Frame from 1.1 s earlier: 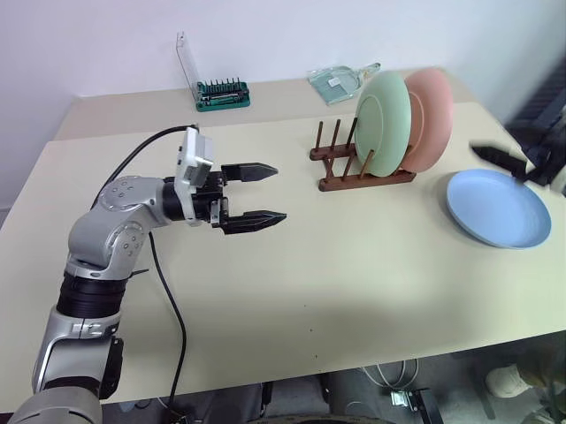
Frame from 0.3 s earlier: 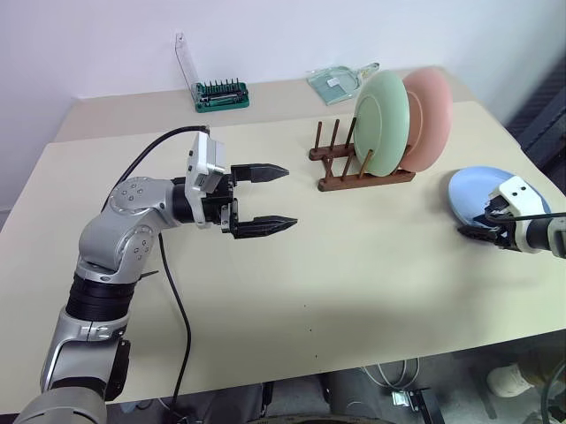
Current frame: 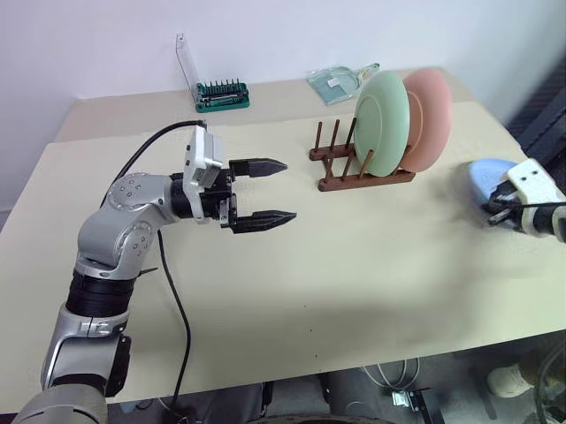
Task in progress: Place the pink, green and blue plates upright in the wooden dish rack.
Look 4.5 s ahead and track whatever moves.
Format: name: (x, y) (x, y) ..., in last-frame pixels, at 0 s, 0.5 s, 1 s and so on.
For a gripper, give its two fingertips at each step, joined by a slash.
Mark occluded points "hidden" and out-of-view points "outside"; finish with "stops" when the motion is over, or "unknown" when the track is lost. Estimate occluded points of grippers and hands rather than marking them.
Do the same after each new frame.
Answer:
blue plate: (505, 192) hidden (409, 26) (378, 61) (357, 87) (353, 105) (347, 129) stops
left gripper: (287, 167)/(296, 215) (288, 156)/(299, 203) (284, 156)/(296, 201) (276, 156)/(290, 200) (276, 155)/(290, 200) (274, 153)/(289, 198) (269, 155)/(285, 198) (261, 164)/(277, 206) (253, 174)/(268, 213) (248, 187)/(264, 223)
right gripper: (480, 209)/(481, 205) outside (461, 0)/(465, 0) (406, 43)/(409, 39) (372, 78)/(375, 73) (365, 94)/(367, 89) (360, 115)/(360, 104) (351, 162)/(354, 138) (342, 209)/(348, 171) (340, 247)/(347, 201)

